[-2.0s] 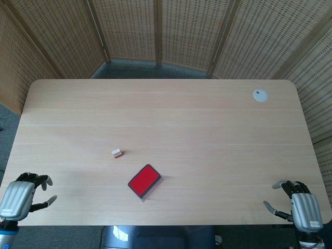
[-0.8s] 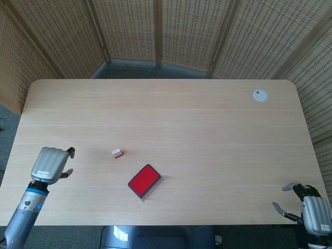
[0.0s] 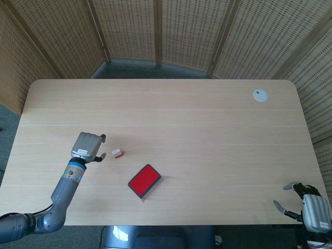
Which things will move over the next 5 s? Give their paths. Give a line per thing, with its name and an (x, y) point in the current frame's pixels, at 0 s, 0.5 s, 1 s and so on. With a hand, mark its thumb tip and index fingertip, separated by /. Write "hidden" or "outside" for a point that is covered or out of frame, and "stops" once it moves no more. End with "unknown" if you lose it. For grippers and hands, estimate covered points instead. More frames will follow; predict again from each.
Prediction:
small white and red stamp: (118, 153) (118, 153) (118, 153) (118, 153) (118, 153) (118, 153) (118, 152) (125, 156) (137, 170) (141, 177) (143, 180)
left robot hand: (105, 153)/(103, 143) (114, 156)/(113, 146) (117, 157)/(116, 147) (116, 156)/(115, 148) (116, 156)/(116, 149) (117, 154)/(116, 149) (117, 153)/(117, 147) (124, 157)/(124, 152) (135, 171)/(137, 166) (139, 177)/(142, 172) (142, 180)/(144, 175)
right robot hand: (274, 200)/(283, 188) (275, 201)/(284, 189) (276, 202)/(286, 190) (277, 203)/(287, 191) (277, 204)/(287, 193) (277, 205)/(287, 194) (276, 205)/(286, 194) (274, 205)/(284, 194) (276, 205)/(286, 194) (279, 206)/(289, 195) (281, 207)/(291, 196)

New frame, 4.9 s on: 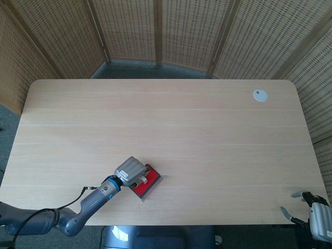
small white and red stamp: (143, 179) (143, 181) (138, 174) (121, 168) (117, 168) (117, 168) (116, 168) stops
left robot hand: (142, 180)/(144, 175) (142, 181)/(145, 176) (136, 175)/(139, 170) (119, 170)/(122, 164) (115, 169)/(117, 163) (116, 170)/(117, 163) (117, 170)/(116, 164) (115, 172)/(115, 164) (113, 175)/(111, 167) (109, 177)/(106, 167) (101, 178)/(95, 166)
right robot hand: (281, 207)/(291, 196) (282, 207)/(293, 196) (280, 207)/(291, 196) (277, 206)/(287, 195) (276, 205)/(286, 195) (277, 205)/(287, 195) (277, 205)/(288, 195) (278, 205)/(288, 195) (278, 205)/(288, 195) (277, 205)/(287, 193) (273, 203)/(284, 191)

